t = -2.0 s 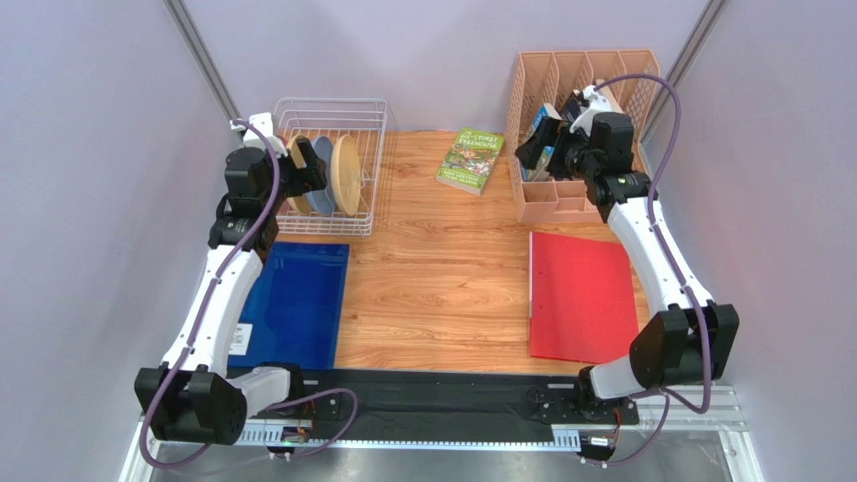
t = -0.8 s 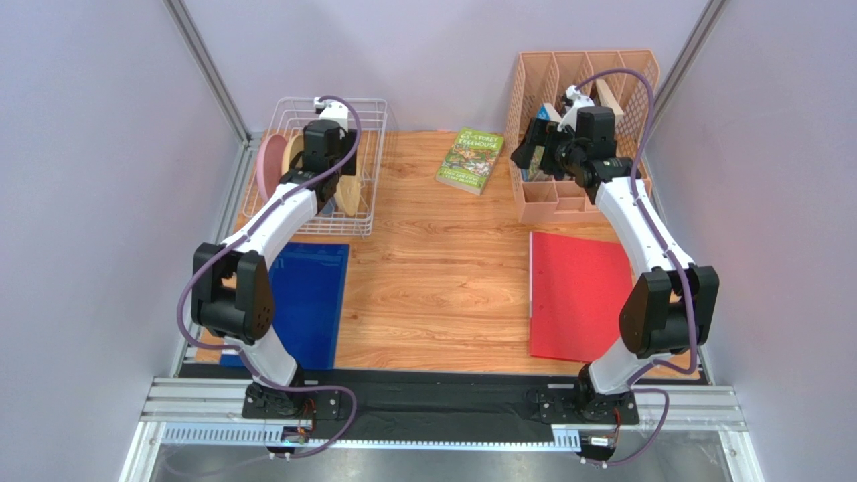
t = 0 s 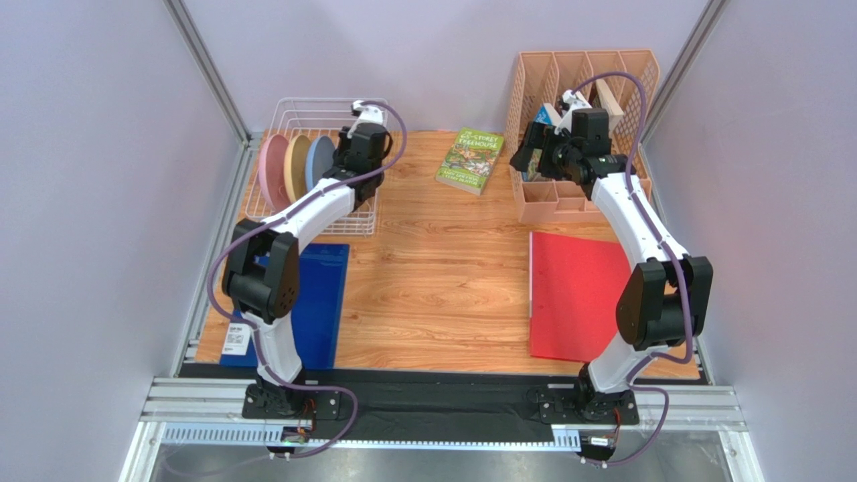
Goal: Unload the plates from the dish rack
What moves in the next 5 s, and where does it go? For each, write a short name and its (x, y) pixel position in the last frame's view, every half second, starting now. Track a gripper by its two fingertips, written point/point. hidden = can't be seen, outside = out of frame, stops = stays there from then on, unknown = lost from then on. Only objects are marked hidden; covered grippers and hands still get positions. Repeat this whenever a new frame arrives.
yellow plate: hidden (345, 153) (390, 167) (421, 193) (427, 199) (438, 220) (452, 246) (457, 253) stops
blue plate: (321, 175) (321, 175) (321, 175) (321, 175) (321, 175) (321, 175) (321, 175) (321, 175) hidden (317, 165) (321, 156)
left gripper: (348, 150)/(339, 150) (344, 137)/(336, 137) (371, 167)/(366, 164) (395, 185)/(391, 180) (400, 190)/(397, 184) (386, 194)/(379, 164) (343, 153)/(284, 159) (337, 159)/(290, 160) (324, 165)/(301, 165) (315, 167)/(304, 167) (317, 157)/(309, 157)
right gripper: (512, 163)/(529, 129) (508, 162)/(526, 127) (467, 176)/(491, 140) (450, 191)/(475, 156) (454, 201)/(465, 189) (472, 225)/(477, 218) (485, 249)/(490, 241) (484, 250)/(489, 222) (486, 245)/(490, 208) (488, 244)/(490, 206) (486, 229)/(491, 189)

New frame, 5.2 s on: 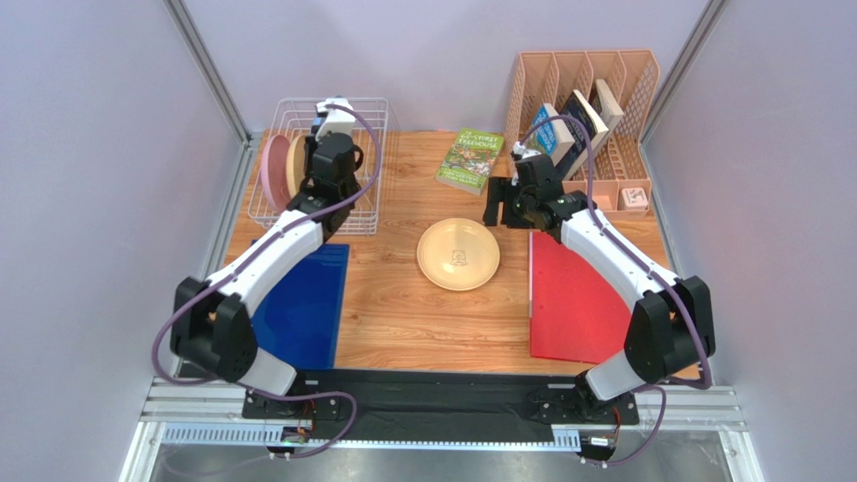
blue plate: (323, 153) (404, 169) (424, 189) (444, 209) (459, 235) (458, 251) stops
yellow plate: (300, 174) (300, 174) (300, 174) (300, 174) (300, 174) (300, 174) (300, 174) (300, 174) (300, 172) (298, 159) (368, 156)
left gripper: (319, 153)/(311, 153) (372, 180)/(368, 174) (386, 193)/(379, 173) (375, 184)/(340, 160) (342, 160)/(275, 167) (329, 160)/(267, 169) (318, 160)/(263, 169) (305, 162)/(280, 163) (294, 165)/(284, 165) (292, 159)/(284, 159) (348, 183)/(342, 177)
right gripper: (485, 222)/(491, 182) (448, 196)/(470, 160) (448, 197)/(466, 173) (474, 219)/(479, 212) (490, 244)/(495, 232) (491, 254)/(499, 229) (498, 241)/(506, 201) (497, 233)/(506, 192) (497, 235)/(505, 194) (499, 230)/(509, 188) (464, 211)/(485, 173)

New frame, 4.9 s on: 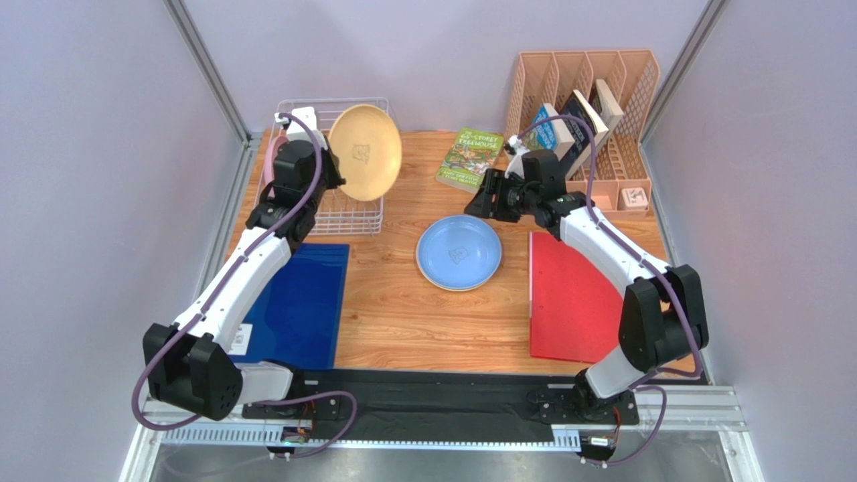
yellow plate: (364, 153) (404, 185) (423, 207) (451, 234) (459, 248) stops
pink plate: (280, 174) (280, 174) (280, 174) (280, 174) (280, 174) hidden hidden hidden hidden (345, 158) (400, 192)
left gripper: (344, 182)/(339, 175) (376, 195)/(372, 190) (371, 194)/(352, 193) (341, 170)/(283, 179) (319, 166)/(255, 177) (303, 156)/(245, 168) (275, 160)/(250, 161) (266, 163)/(257, 163) (263, 156)/(254, 156) (326, 188)/(321, 176) (375, 204)/(371, 198)
right gripper: (466, 212)/(487, 173) (445, 205)/(469, 172) (455, 218)/(461, 211) (484, 244)/(489, 236) (491, 255)/(498, 235) (493, 237)/(501, 196) (494, 228)/(502, 186) (493, 230)/(500, 189) (495, 226)/(502, 185) (469, 207)/(488, 168) (449, 202)/(471, 170)

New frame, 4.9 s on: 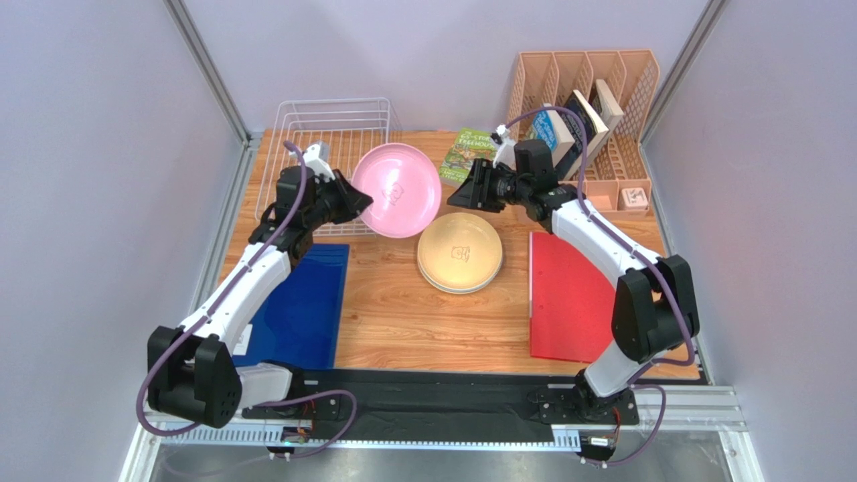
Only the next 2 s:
pink plate: (396, 190) (420, 201) (458, 231) (459, 247) (459, 250)
left gripper: (371, 202)/(367, 197) (395, 210)/(391, 202) (373, 205)/(356, 176) (355, 191)/(300, 187) (349, 187)/(285, 190)
right gripper: (449, 201)/(474, 163) (450, 210)/(457, 203) (491, 242)/(496, 234) (490, 250)/(500, 222) (493, 249)/(499, 209)

